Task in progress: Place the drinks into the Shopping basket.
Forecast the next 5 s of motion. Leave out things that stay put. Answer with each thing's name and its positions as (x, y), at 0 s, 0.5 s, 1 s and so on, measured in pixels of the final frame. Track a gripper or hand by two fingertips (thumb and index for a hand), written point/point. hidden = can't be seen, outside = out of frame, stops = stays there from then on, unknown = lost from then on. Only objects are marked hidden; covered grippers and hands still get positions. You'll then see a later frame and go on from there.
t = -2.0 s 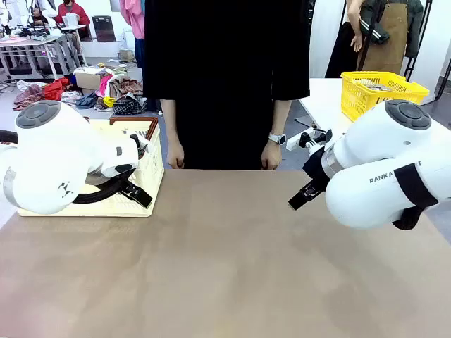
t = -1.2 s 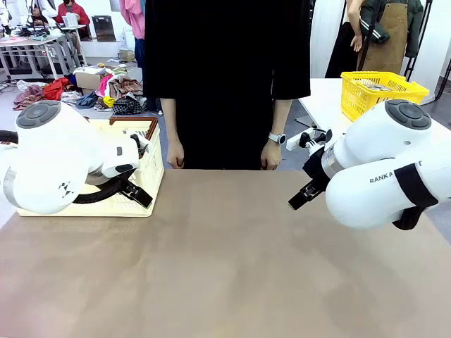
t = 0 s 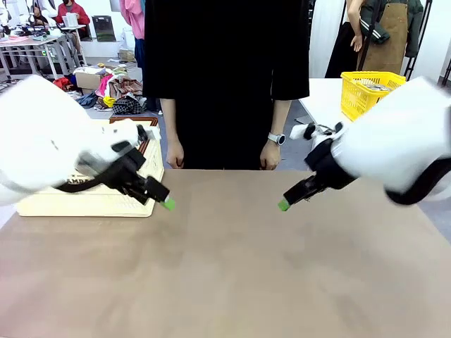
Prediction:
green and white soda can: (369, 103) (369, 103) (369, 103) (369, 103) (370, 100) (371, 84) (373, 68) (336, 103) (240, 215) (225, 239) (227, 239)
hand on the left: (182, 167)/(177, 168) (181, 167)/(177, 168) (188, 166)/(184, 169) (217, 167)/(212, 171) (250, 167)/(245, 169) (239, 167)/(235, 169) (228, 166)/(224, 169) (222, 166)/(218, 169) outside (169, 146)/(167, 149) (172, 146)/(169, 148)
hand on the right: (262, 168)/(268, 170) (264, 167)/(269, 170) (269, 161)/(273, 164) (297, 126)/(302, 129) (360, 67)/(368, 70) (362, 60)/(369, 71) (364, 53)/(370, 72) (326, 95)/(336, 115) (230, 210)/(249, 222) (220, 226)/(234, 246) (232, 220)/(242, 240)
robot's left gripper: (170, 204)/(148, 199) (69, 104)/(68, 134) outside outside stops
robot's right gripper: (304, 196)/(283, 203) (392, 155)/(400, 126) outside outside outside stops

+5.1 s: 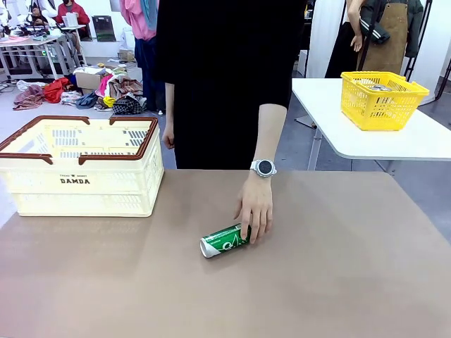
hand on the left: (173, 146)/(170, 148) (179, 149)/(176, 151) (191, 156)/(187, 159) (196, 158)/(193, 162) (191, 158)/(188, 161) (187, 158)/(183, 162) (182, 159)/(179, 163) stops
hand on the right: (235, 218)/(244, 239) (248, 193)/(256, 205) (275, 162)/(280, 163) (287, 167)/(292, 169) (281, 163)/(286, 166) (271, 164)/(276, 166) (260, 165)/(265, 168) stops
robot's left gripper: outside outside (55, 118)/(48, 145) (164, 183)/(140, 189) (173, 193)/(148, 197) (213, 202)/(186, 191) (232, 206)/(201, 194) (237, 204)/(208, 192) (257, 204)/(245, 181) (253, 208)/(238, 186) (247, 225)/(235, 204)

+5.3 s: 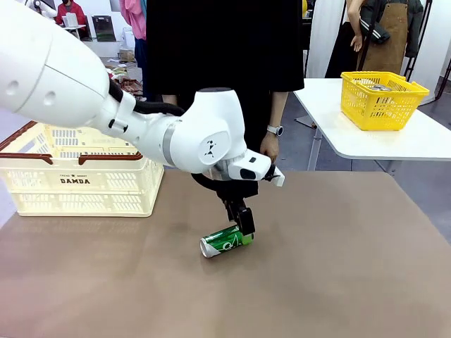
green and white soda can: (227, 239) (230, 243) (232, 247) (231, 244) (229, 241) (228, 228) (203, 173) (201, 165) (145, 133) (70, 114) (47, 120)
robot's left gripper: (247, 240)/(236, 219) (238, 256)/(224, 237) (237, 259)/(223, 240) (236, 257)/(225, 241) (234, 257)/(227, 246) (234, 251)/(227, 241) (208, 190)/(203, 178) (205, 187)/(200, 175) (161, 157)/(155, 150) (69, 125)/(54, 125) (66, 132)/(49, 133)

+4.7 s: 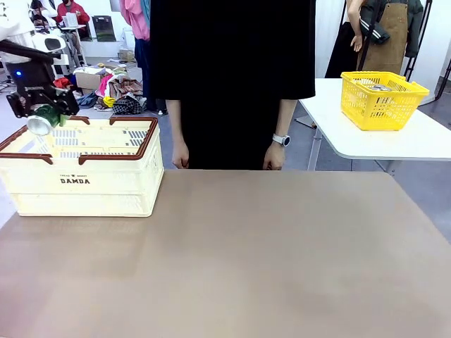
green and white soda can: (46, 118) (47, 122) (70, 132) (76, 145) (81, 157) (84, 166) (89, 173) (103, 189) (119, 190) (135, 192) (136, 193)
robot's left gripper: (65, 130)/(48, 130) (66, 133)/(49, 133) (86, 141)/(71, 141) (91, 154)/(76, 154) (95, 166)/(81, 166) (97, 174)/(83, 174) (100, 175)/(82, 174) (104, 166)/(75, 166) (92, 144)/(61, 146) (63, 64)/(42, 92) outside

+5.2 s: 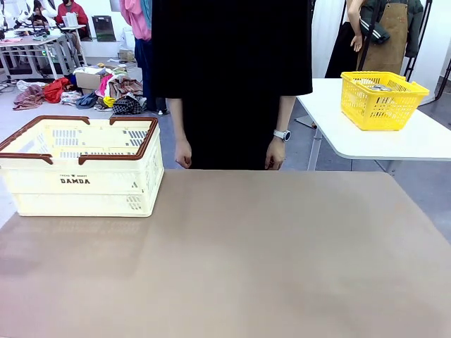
blue drink can: (374, 102) (374, 102) (374, 102) (371, 82) (368, 62) (327, 125) (313, 205) (315, 226) stops
hand on the left: (190, 165)/(187, 168) (195, 165)/(191, 169) (247, 168)/(242, 172) (236, 168)/(232, 171) (226, 167)/(221, 169) (200, 165)/(197, 168) (178, 152)/(175, 155) (179, 155)/(176, 158) (188, 157)/(186, 161) (199, 159)/(196, 162) (204, 163)/(200, 166)
hand on the right: (266, 168)/(271, 170) (273, 163)/(277, 165) (284, 131)/(288, 135) (321, 97)/(328, 94) (357, 63)/(367, 53) (323, 114)/(340, 112) (304, 190)/(327, 196) (300, 176)/(317, 180) (294, 167)/(305, 170) (287, 166)/(294, 168) (290, 156)/(295, 159)
robot's right gripper: outside outside outside outside outside outside outside outside outside outside (375, 174)/(350, 164)

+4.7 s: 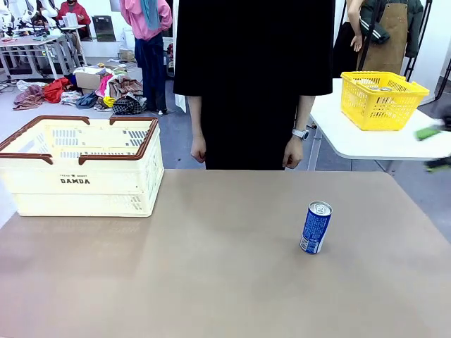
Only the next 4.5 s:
green and white soda can: (373, 106) hidden hidden hidden (371, 71) (314, 120) (271, 180) (240, 237) stops
hand on the left: (204, 159)/(201, 163) (204, 165)/(200, 168) (221, 167)/(216, 170) (216, 167)/(212, 169) (208, 166)/(204, 169) (193, 164)/(190, 167) (184, 161)/(182, 164) (179, 151)/(176, 154) (183, 157)/(180, 161) (197, 161)/(194, 165)
hand on the right: (284, 165)/(289, 168) (295, 150)/(299, 154) (363, 76)/(374, 77) (366, 86)/(378, 86) (364, 63)/(382, 61) (311, 106)/(327, 118) (260, 174)/(280, 194) (229, 246)/(255, 263) (232, 197)/(256, 211) (291, 158)/(296, 161)
robot's right gripper: (410, 168)/(397, 140) (379, 173)/(352, 169) (364, 181)/(334, 180) (348, 202)/(311, 201) (340, 214)/(304, 212) (386, 192)/(347, 182) outside outside (427, 204)/(390, 188) (351, 191)/(315, 189)

